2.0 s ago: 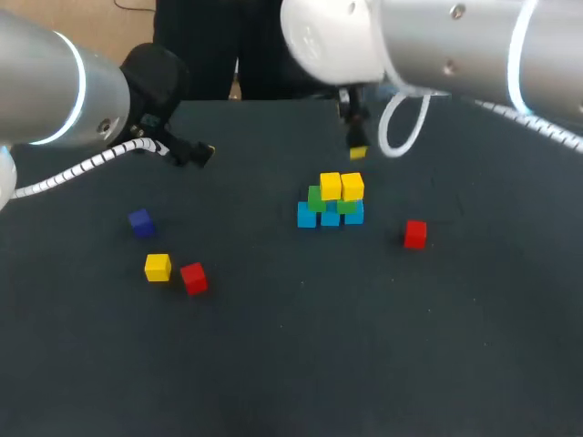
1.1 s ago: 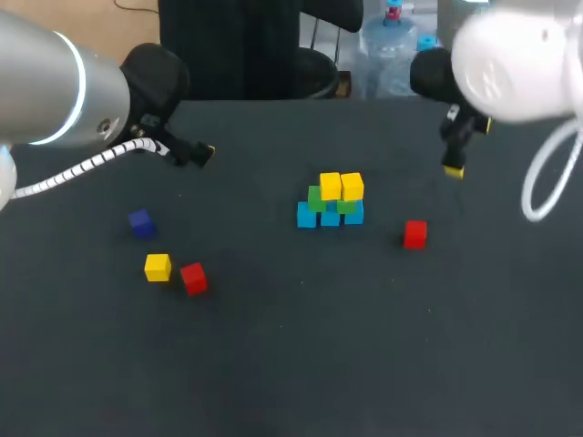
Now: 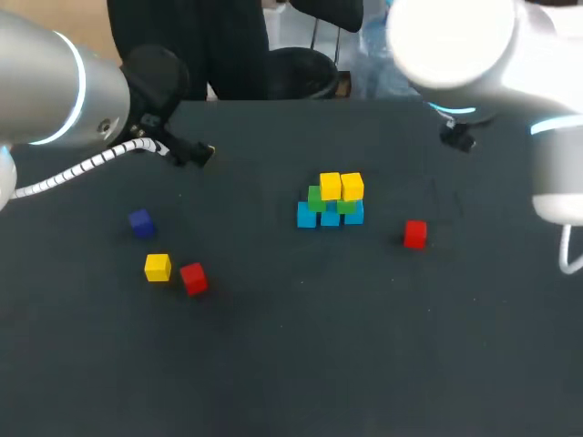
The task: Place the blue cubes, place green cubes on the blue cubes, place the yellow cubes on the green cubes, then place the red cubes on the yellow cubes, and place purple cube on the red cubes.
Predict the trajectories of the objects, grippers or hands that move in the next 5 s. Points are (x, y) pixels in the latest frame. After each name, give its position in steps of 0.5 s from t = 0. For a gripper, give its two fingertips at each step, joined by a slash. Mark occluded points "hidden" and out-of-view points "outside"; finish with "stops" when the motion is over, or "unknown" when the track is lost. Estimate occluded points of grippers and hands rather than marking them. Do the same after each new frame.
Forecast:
robot's left gripper: (160, 115)/(204, 152) (160, 115)/(204, 152) (160, 115)/(204, 152) (147, 107)/(185, 155) (114, 153)/(138, 211) (139, 185)/(169, 236) (130, 211)/(162, 255) (135, 226)/(166, 268) (146, 230)/(158, 279) (143, 238)/(148, 292) (149, 240)/(154, 292)
robot's right gripper: (472, 137)/(507, 84) (499, 154)/(545, 106) (491, 150)/(533, 101) stops

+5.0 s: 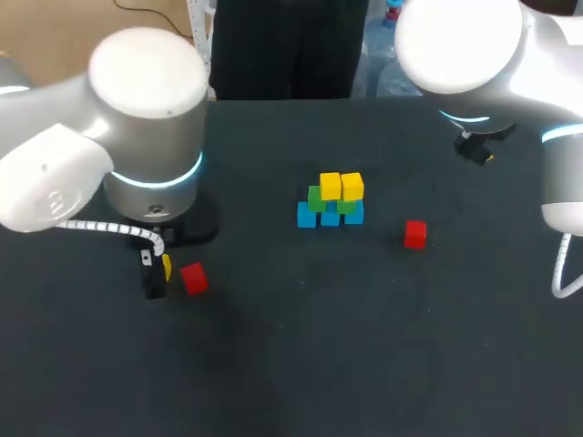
yellow cube: (158, 268) (158, 268) (158, 268) (158, 268) (158, 268) (158, 268) (158, 268) (158, 268) (158, 268) (155, 268) (153, 255)
robot's left gripper: (149, 240)/(154, 292) (149, 240)/(156, 291) (152, 242)/(162, 292) (168, 225)/(180, 273) (155, 205)/(173, 252) (153, 230)/(159, 284) (156, 234)/(154, 290) (161, 242)/(156, 295) (161, 243)/(157, 287) (161, 255)/(160, 273) (161, 252)/(160, 270)

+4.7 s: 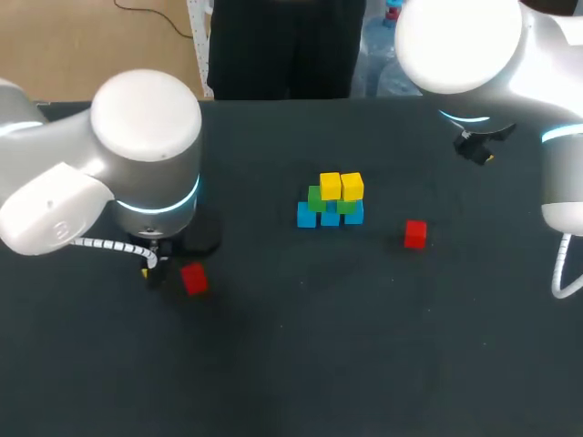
yellow cube: (154, 268) (152, 246) (149, 224) (147, 202) (151, 184) (155, 166) (159, 148) (183, 150) (208, 151) (233, 155) (259, 156)
robot's left gripper: (159, 256)/(158, 274) (161, 245)/(160, 263) (148, 212)/(150, 229) (148, 193)/(151, 210) (147, 190)/(152, 208) (153, 184)/(157, 202) (166, 141)/(162, 157) (192, 139)/(190, 154) (213, 146)/(210, 160) (243, 150)/(239, 163) (269, 151)/(265, 165)

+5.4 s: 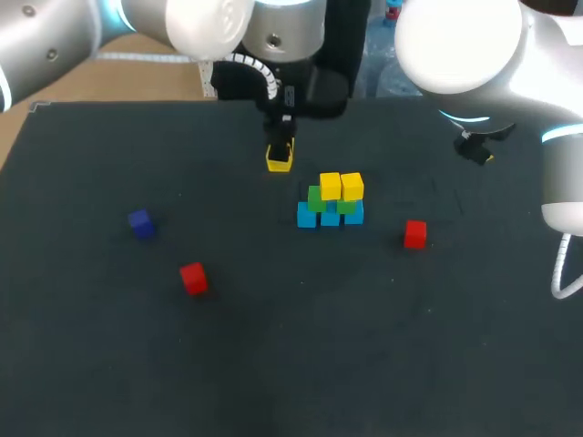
yellow cube: (280, 157) (290, 168) (283, 170) (255, 181) (223, 194) (217, 208) (220, 213) stops
robot's left gripper: (285, 151)/(281, 165) (296, 162)/(292, 175) (298, 164)/(293, 177) (241, 167)/(238, 180) (223, 186)/(222, 201) (218, 198)/(217, 212) (223, 206)/(222, 220) (223, 201)/(223, 224) (224, 193)/(223, 233) (219, 178)/(219, 219) (214, 185)/(215, 225)

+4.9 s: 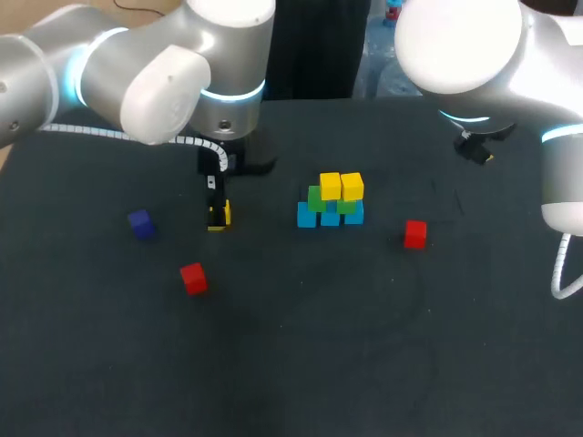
yellow cube: (220, 212) (220, 209) (221, 204) (226, 194) (240, 183) (255, 176) (266, 176) (279, 179) (287, 183) stops
robot's left gripper: (213, 186)/(214, 226) (214, 183)/(215, 219) (215, 193)/(215, 206) (221, 180)/(221, 194) (238, 171)/(237, 185) (249, 164)/(248, 178) (261, 163)/(261, 178) (275, 166)/(274, 181) (284, 170)/(283, 185) (270, 152)/(270, 167) (275, 164)/(274, 181)

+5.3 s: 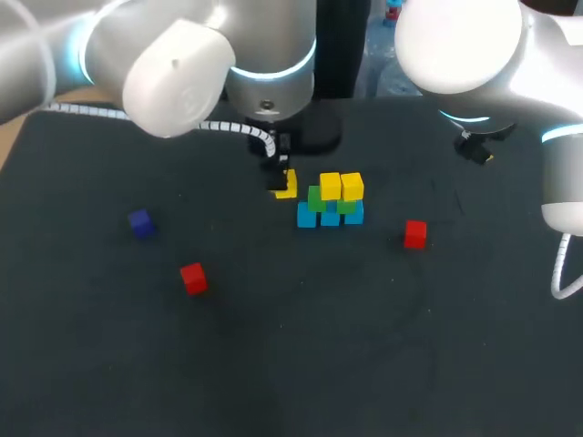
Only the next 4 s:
yellow cube: (285, 184) (286, 176) (291, 176) (298, 180) (301, 186) (304, 187) (307, 186) stops
robot's left gripper: (280, 171)/(279, 187) (283, 164)/(282, 181) (278, 160)/(278, 177) (285, 166)/(284, 183) (298, 172)/(296, 188) (300, 174)/(297, 189) (305, 172)/(303, 187) stops

